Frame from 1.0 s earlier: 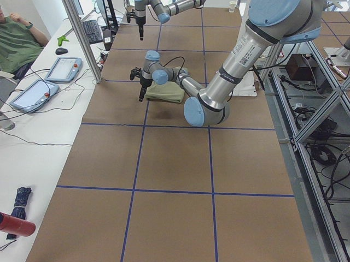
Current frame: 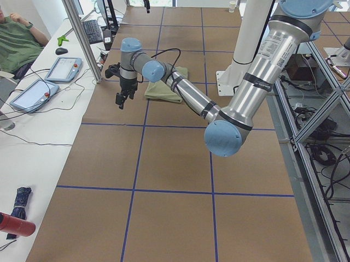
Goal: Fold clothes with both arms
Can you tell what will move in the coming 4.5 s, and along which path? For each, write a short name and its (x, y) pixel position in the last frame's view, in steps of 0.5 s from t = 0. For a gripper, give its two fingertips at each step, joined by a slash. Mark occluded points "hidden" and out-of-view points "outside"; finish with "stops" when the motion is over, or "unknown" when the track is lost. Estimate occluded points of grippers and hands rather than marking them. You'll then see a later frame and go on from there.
robot's left gripper: (121, 109)/(131, 100) (124, 146)/(135, 132) (145, 171)/(153, 153) (156, 174)/(161, 156) (163, 181)/(167, 161) stops
robot's right gripper: (149, 13)/(146, 8) (169, 2)/outside (182, 4)/outside stops

